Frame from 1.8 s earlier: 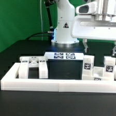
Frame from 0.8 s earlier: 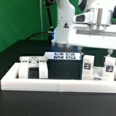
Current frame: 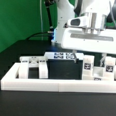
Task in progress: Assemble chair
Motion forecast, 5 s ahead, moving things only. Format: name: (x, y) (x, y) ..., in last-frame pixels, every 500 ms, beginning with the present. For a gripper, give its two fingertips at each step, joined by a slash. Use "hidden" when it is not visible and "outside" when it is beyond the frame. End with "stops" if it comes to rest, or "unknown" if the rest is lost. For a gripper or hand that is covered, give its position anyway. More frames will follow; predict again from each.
white chair seat with legs: (98, 70) (98, 70) (98, 70) (98, 69) (98, 68) (96, 63) (94, 59) (87, 58) (81, 61) (82, 64) (84, 66)
gripper: (79, 65)/(97, 67) (78, 70)/(96, 72) (79, 71)/(95, 73) (83, 71)/(92, 73) (82, 64)/(92, 65) (81, 56)/(91, 57) (78, 50)/(88, 52) (74, 48)/(83, 50) (68, 48)/(77, 51) (64, 49)/(81, 53) (62, 56)/(81, 60)

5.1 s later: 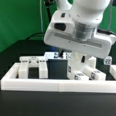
gripper: (62, 57)/(81, 62) (62, 61)/(81, 66) (60, 64)/(80, 67) (49, 60)/(69, 61) (34, 54)/(55, 54) (27, 52)/(47, 51) (28, 56)/(47, 56) (29, 60)/(48, 59) (32, 65)/(50, 65) (34, 70)/(51, 70) (32, 70)/(49, 70)

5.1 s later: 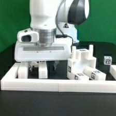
white chair backrest: (33, 66) (33, 66) (35, 66) (35, 66) (37, 59) (40, 51) (42, 45) (46, 41) (56, 40) (68, 40) (75, 40)
gripper: (34, 71)/(51, 70) (35, 71)/(52, 70) (40, 71)/(47, 71) (40, 71)/(47, 71) (42, 63)/(50, 62) (46, 55)/(54, 55) (48, 50)/(56, 49) (54, 43)/(63, 43) (68, 41)/(77, 40) (74, 42)/(82, 41) (90, 43)/(97, 42)

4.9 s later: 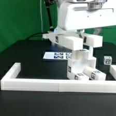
white chair backrest: (74, 40) (81, 41) (81, 42) (84, 42) (83, 42) (82, 42) (82, 41) stops
gripper: (87, 42)/(94, 41) (93, 43)/(99, 42) (92, 44)/(98, 44) (94, 45)/(101, 44) (94, 45)/(101, 44) (94, 45)/(101, 44) (93, 45)/(100, 44) (92, 44)/(99, 44) stops

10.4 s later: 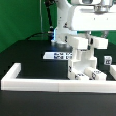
white chair seat with legs: (85, 67) (84, 67) (84, 67) (84, 67) (83, 67) (81, 67) (80, 66) (80, 66) (79, 65) (78, 63) (76, 62)
white chair backrest: (81, 40) (80, 40) (81, 41) (81, 41) (80, 43) (79, 48) (77, 52) (77, 53) (75, 53) (74, 52) (73, 52)
gripper: (91, 44)/(99, 44) (91, 44)/(99, 44) (91, 44)/(99, 44) (92, 45)/(99, 44) (91, 46)/(98, 45) (89, 52)/(96, 51) (88, 57)/(95, 56) (88, 57)/(95, 56) (85, 57)/(98, 56) (85, 53)/(100, 51) (86, 45)/(102, 45)

